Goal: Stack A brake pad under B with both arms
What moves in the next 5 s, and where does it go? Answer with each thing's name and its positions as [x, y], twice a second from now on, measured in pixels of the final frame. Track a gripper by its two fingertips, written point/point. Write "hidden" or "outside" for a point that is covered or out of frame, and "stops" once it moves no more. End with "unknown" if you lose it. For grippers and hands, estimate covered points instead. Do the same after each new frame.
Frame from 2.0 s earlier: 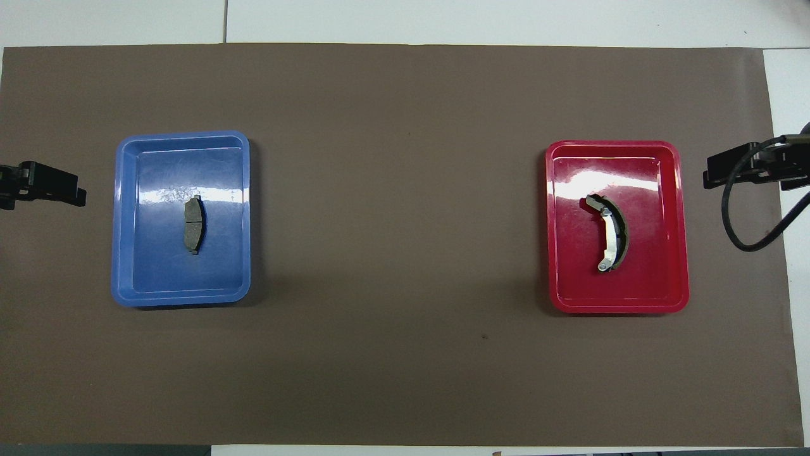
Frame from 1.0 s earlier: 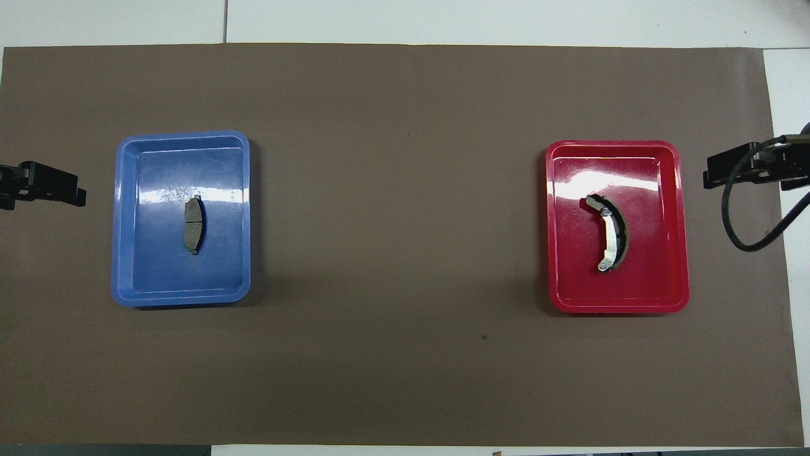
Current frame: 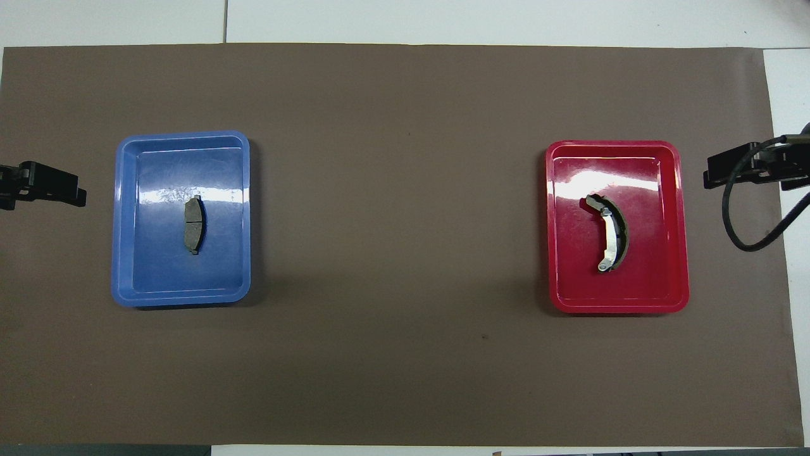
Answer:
small grey brake pad: [194, 224] [194, 224] [194, 224] [194, 224] [194, 224] [222, 215] [347, 229] hidden [396, 234] stops
curved brake shoe: [610, 233] [610, 233] [610, 233] [610, 233] [610, 233] [610, 233] [610, 233] [610, 232] [619, 208] [537, 206] hidden
robot's left gripper: [73, 196]/[5, 200] [121, 203]/[62, 206] [189, 212]/[141, 212] [205, 219]/[167, 219] [198, 222]/[181, 222] [220, 210]/[202, 210] [352, 224]/[335, 224] [406, 230]/[385, 230] [353, 205]/[307, 211] [212, 193]/[159, 197] [97, 201]/[32, 205]
robot's right gripper: [785, 180]/[711, 179] [785, 180]/[711, 179] [777, 183]/[705, 182] [681, 205]/[626, 206] [639, 230]/[593, 231] [640, 237]/[595, 238] [639, 243]/[599, 244] [625, 241]/[606, 242] [635, 221]/[613, 219] [556, 214]/[533, 211] [456, 231]/[434, 226]

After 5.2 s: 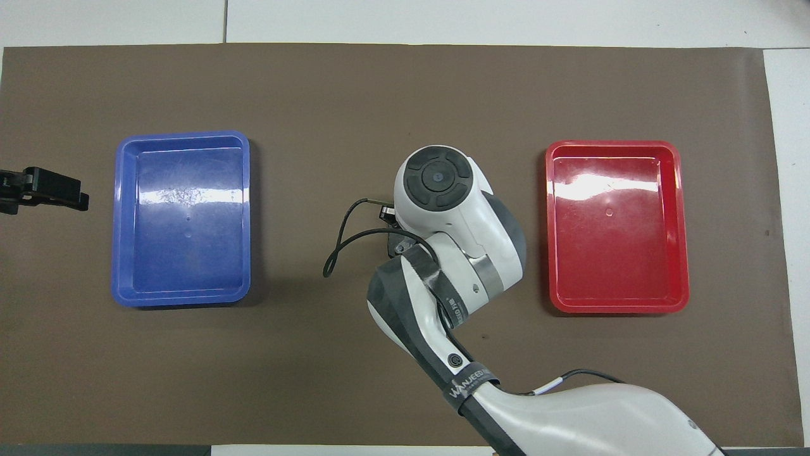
robot's right gripper: [430, 230]/[410, 225] [420, 234]/[400, 229] [420, 244]/[400, 240] [418, 248]/[399, 244] [418, 247]/[399, 244] [421, 249]/[393, 244] [442, 230]/[396, 220] [589, 175]/[534, 166] [697, 208]/[635, 201] [769, 243]/[707, 233] outside/[738, 203]

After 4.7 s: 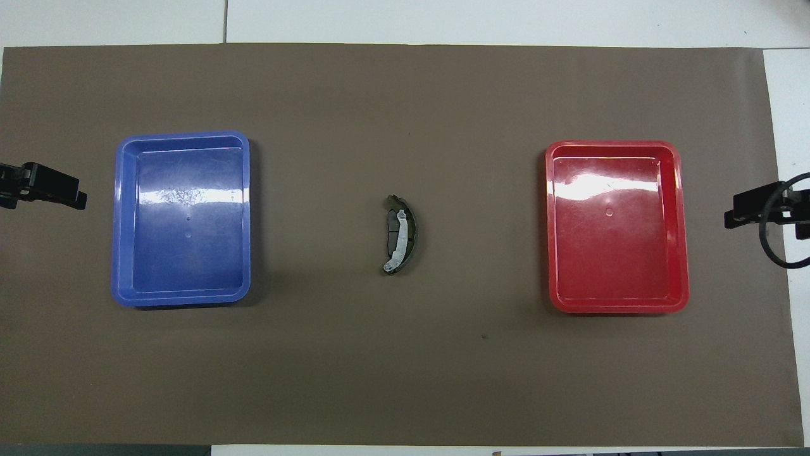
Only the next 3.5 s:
robot's right gripper: [798, 233]/[730, 223] [802, 190]/[726, 190] [792, 194]/[717, 192] [786, 208]/[712, 207] [775, 209]/[702, 209] [783, 209]/[708, 209] stops

